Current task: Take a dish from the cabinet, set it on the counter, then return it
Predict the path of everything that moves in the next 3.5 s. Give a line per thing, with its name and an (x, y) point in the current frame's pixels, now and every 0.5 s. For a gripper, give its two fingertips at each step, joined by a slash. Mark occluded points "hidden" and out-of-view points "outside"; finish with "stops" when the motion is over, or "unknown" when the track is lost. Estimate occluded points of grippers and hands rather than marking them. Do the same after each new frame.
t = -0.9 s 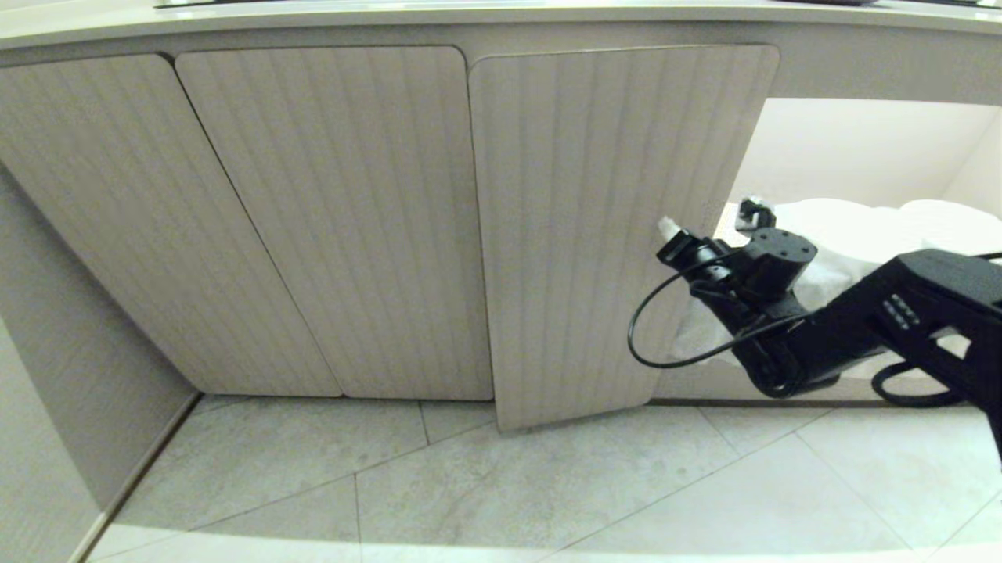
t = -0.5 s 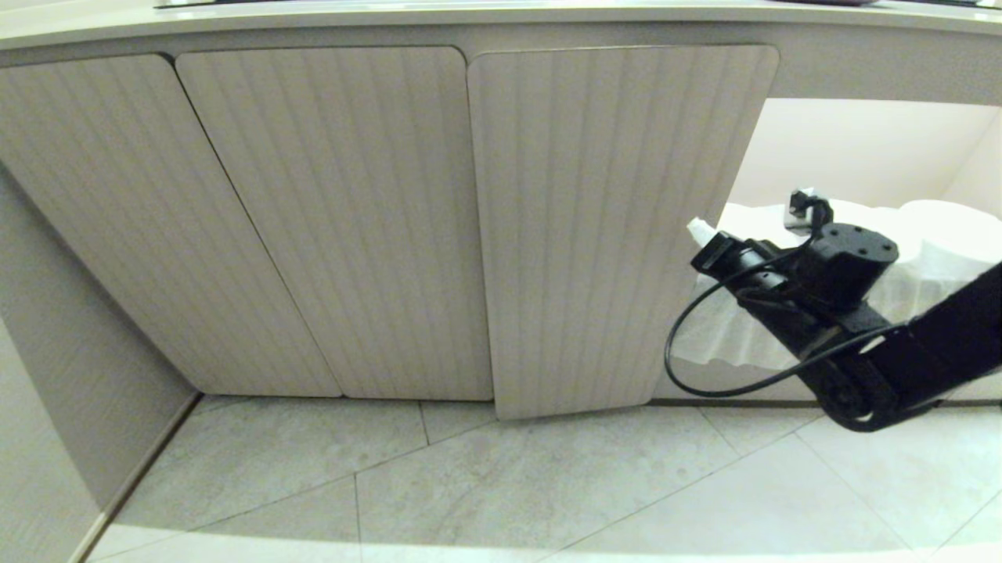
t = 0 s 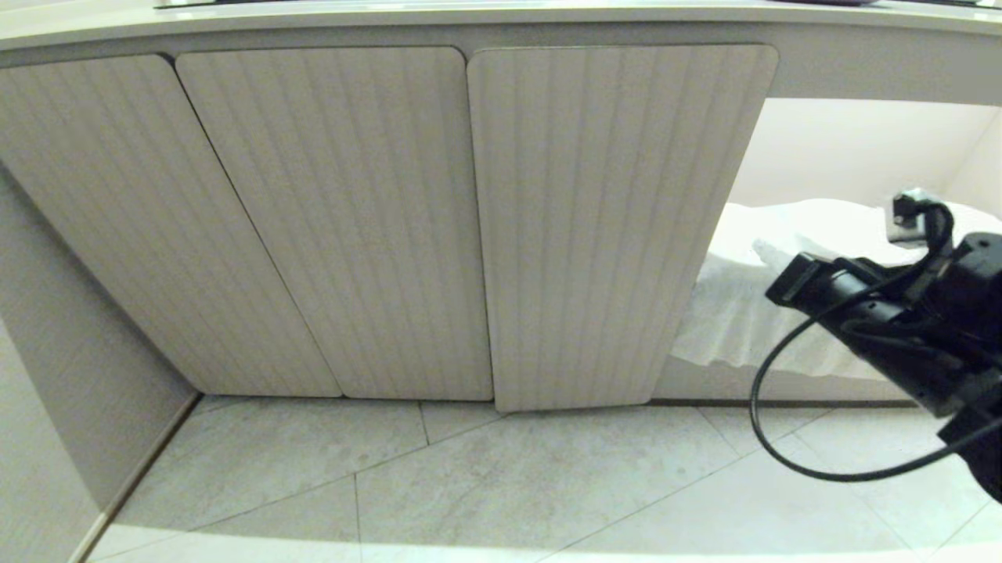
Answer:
robot's right gripper: (758, 248)/(760, 248) (886, 325)/(889, 325) outside outside outside outside stops

